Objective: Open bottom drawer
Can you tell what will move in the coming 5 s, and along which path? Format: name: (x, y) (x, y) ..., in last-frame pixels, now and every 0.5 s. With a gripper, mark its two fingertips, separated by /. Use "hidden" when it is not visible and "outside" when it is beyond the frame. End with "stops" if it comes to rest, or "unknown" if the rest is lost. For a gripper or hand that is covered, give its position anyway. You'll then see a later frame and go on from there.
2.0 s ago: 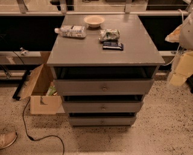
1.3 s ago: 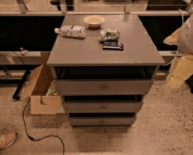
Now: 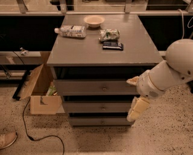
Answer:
robot gripper with yellow fingers: (127, 81)/(129, 120) (125, 94)/(127, 130) (122, 103)/(123, 137) (119, 110)/(120, 142) (116, 118)/(116, 147) (116, 119)/(116, 147) (115, 122)/(114, 148) (115, 123)/(115, 148) (115, 120)/(114, 145) (114, 116)/(114, 140) (114, 114)/(113, 137)

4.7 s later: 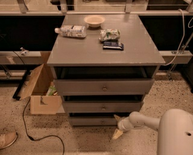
robot gripper with yellow fingers: (114, 115)/(113, 139) (115, 113)/(113, 136) (115, 112)/(113, 134) (115, 113)/(113, 130) (114, 114)/(113, 125) (114, 116)/(114, 123) (114, 117)/(114, 124) (114, 117)/(114, 124) (115, 116)/(114, 128) (117, 113)/(115, 132) (117, 115)/(115, 135)

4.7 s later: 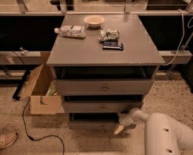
grey drawer with round knob: (102, 120) (102, 121) (102, 121) (102, 122) (102, 123) (102, 124) stops
robot gripper with yellow fingers: (117, 113)/(115, 134) (117, 115)/(115, 135) (117, 118)/(115, 137) (116, 121)/(115, 135) (115, 124)/(115, 132) (115, 127)/(115, 131) (115, 129)/(115, 133) (115, 129)/(115, 133) (114, 125)/(115, 140) (115, 125)/(116, 143) (116, 125)/(118, 146)

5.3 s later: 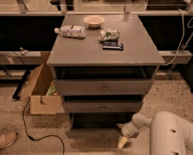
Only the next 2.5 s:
grey drawer with round knob: (103, 125) (103, 128) (103, 130) stops
robot gripper with yellow fingers: (117, 124)/(119, 148) (117, 130)/(119, 147) (117, 135)/(118, 146) (118, 137)/(118, 145) (119, 135)/(119, 144) (119, 133)/(120, 143)

